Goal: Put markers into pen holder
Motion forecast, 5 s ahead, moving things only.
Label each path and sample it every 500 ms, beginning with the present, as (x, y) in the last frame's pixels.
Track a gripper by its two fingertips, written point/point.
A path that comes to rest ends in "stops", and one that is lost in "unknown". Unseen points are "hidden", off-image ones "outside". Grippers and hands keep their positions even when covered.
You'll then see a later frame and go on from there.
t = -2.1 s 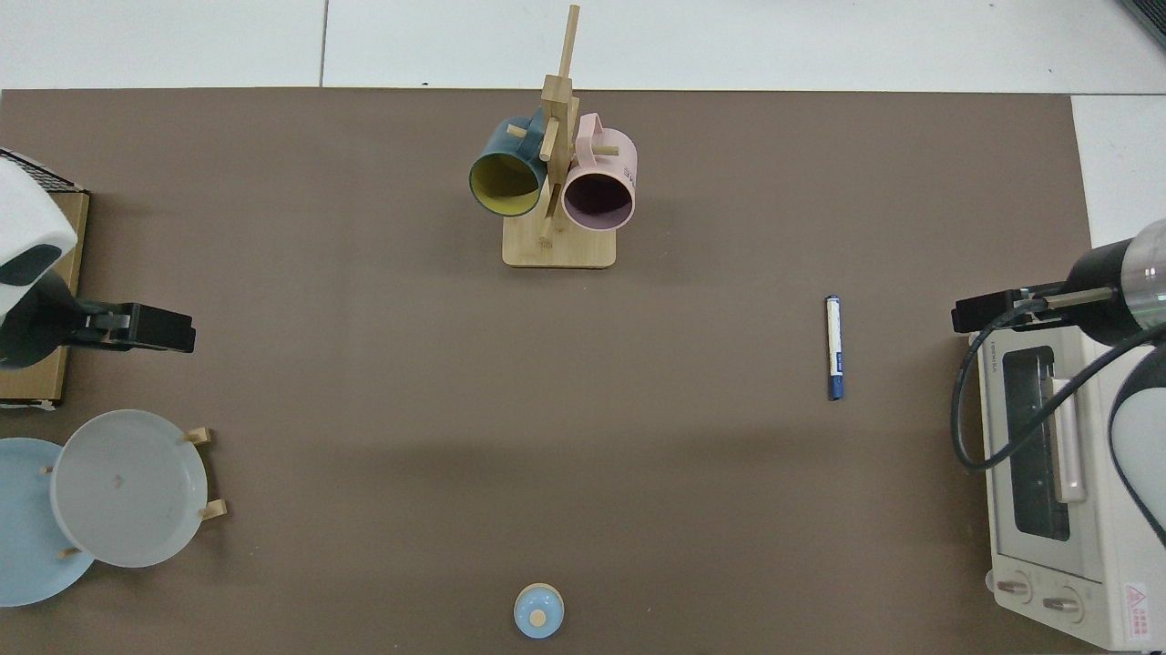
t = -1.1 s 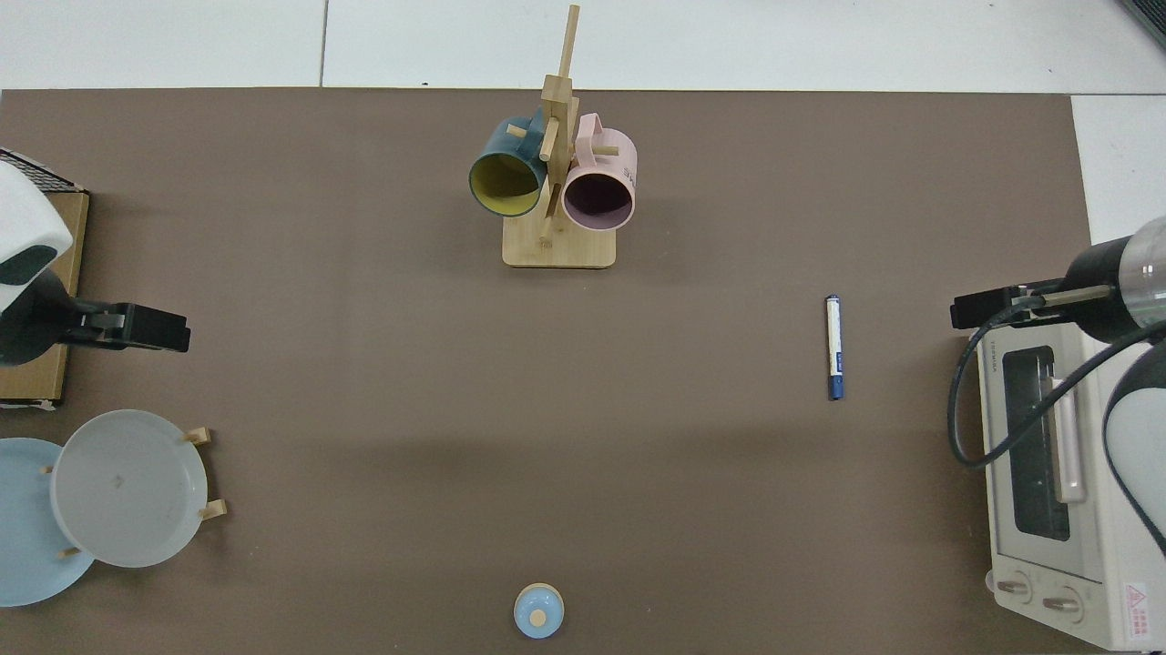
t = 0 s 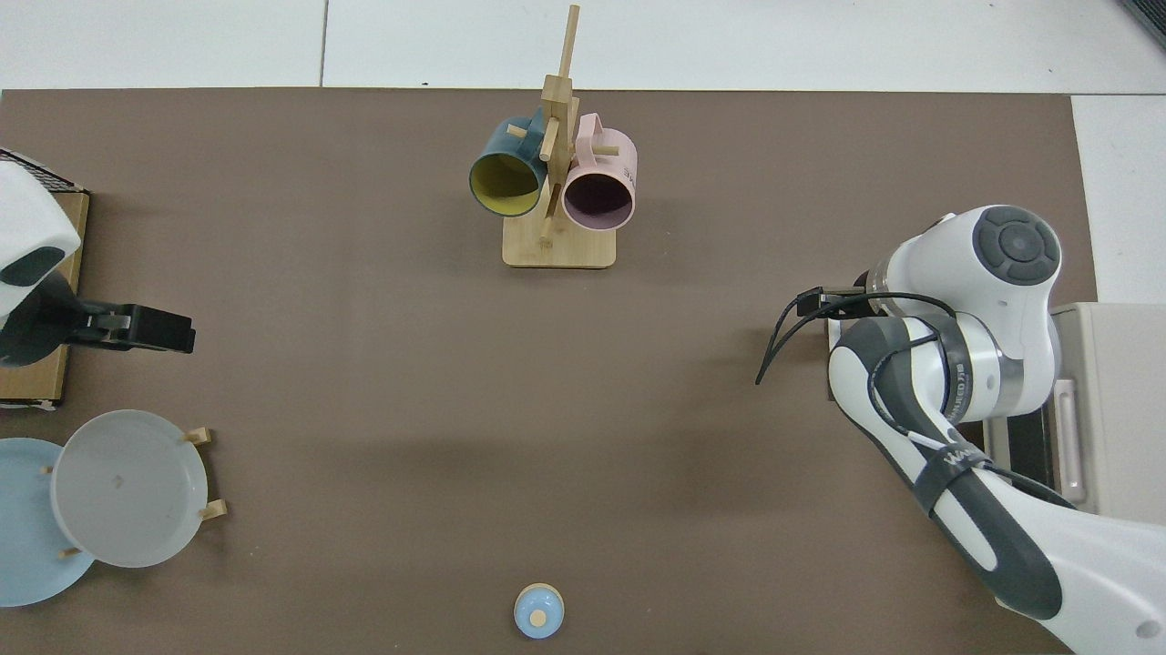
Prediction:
white marker with blue cap: (834, 348) (834, 348) (834, 348) (830, 345) (778, 363) (698, 394) (526, 367) (488, 348) (465, 365) (450, 377) (449, 379)
robot's left gripper: (172, 339)/(73, 334) (174, 341)/(76, 335) (180, 343)/(82, 336) (180, 343)/(82, 337) (182, 345)/(84, 338) (206, 365)/(110, 347) (271, 391)/(182, 346) (300, 426)/(249, 340) (340, 437)/(331, 328) (380, 431)/(388, 327) (412, 387)/(414, 368)
robot's right gripper: (866, 322)/(801, 318) (865, 330)/(803, 322) (847, 323)/(808, 317) (828, 318)/(817, 316) (755, 344)/(744, 337) (664, 387)/(655, 373) (551, 387)/(547, 370) (517, 370)/(516, 353) (486, 387)/(484, 370) stops

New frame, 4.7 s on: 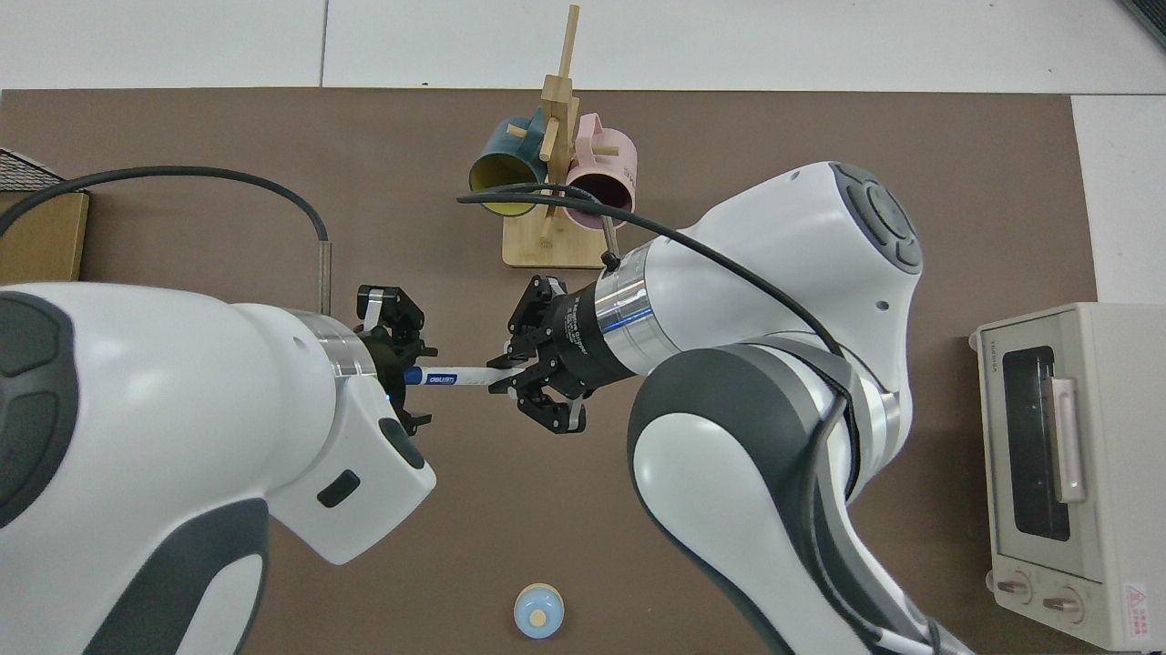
white marker with blue cap: (450, 377) (447, 380) (416, 377) (312, 357) (56, 327) hidden hidden hidden hidden hidden hidden
robot's left gripper: (406, 417)/(413, 347) (412, 387)/(414, 368) (365, 384)/(366, 365) (171, 352)/(170, 333) outside outside outside outside outside outside (148, 364)/(113, 290)
robot's right gripper: (488, 388)/(486, 372) (486, 393)/(484, 376) (559, 427)/(537, 356) (833, 384)/(751, 331) (1003, 306)/(911, 312) (1016, 303)/(923, 311) (1090, 308)/(998, 304) (1079, 307)/(987, 305) stops

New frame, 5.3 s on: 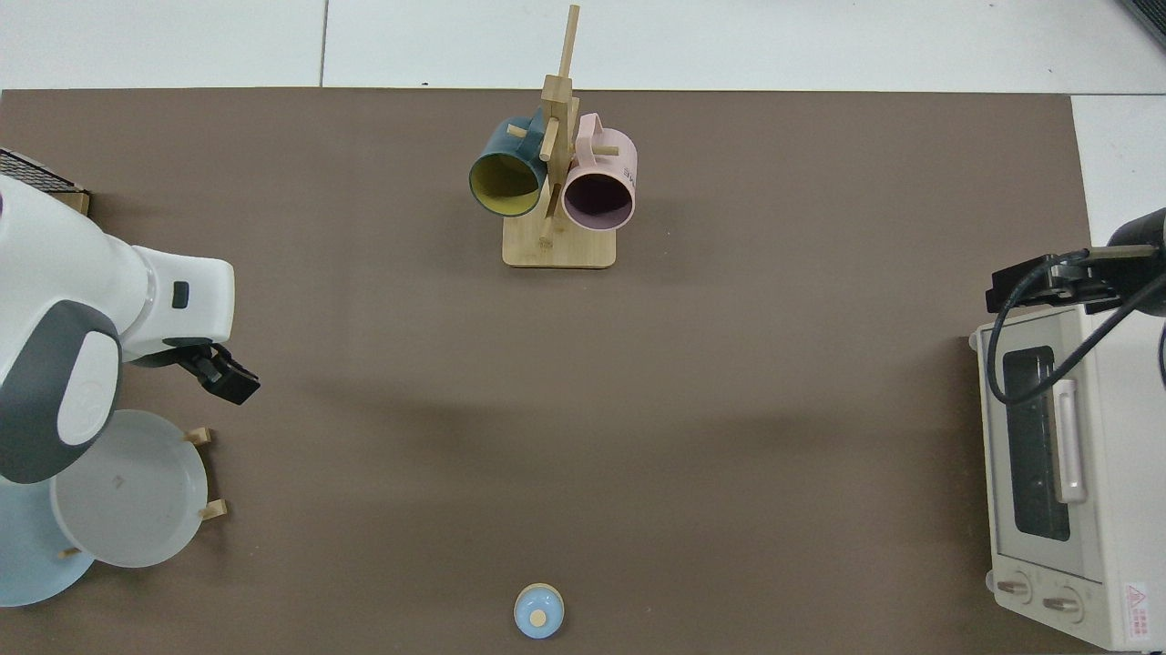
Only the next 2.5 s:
robot's left gripper: (252, 383)/(184, 344) (248, 361)/(164, 360) (145, 319)/(44, 322) (116, 361)/(9, 375) (147, 327)/(42, 336) (162, 326)/(61, 330)

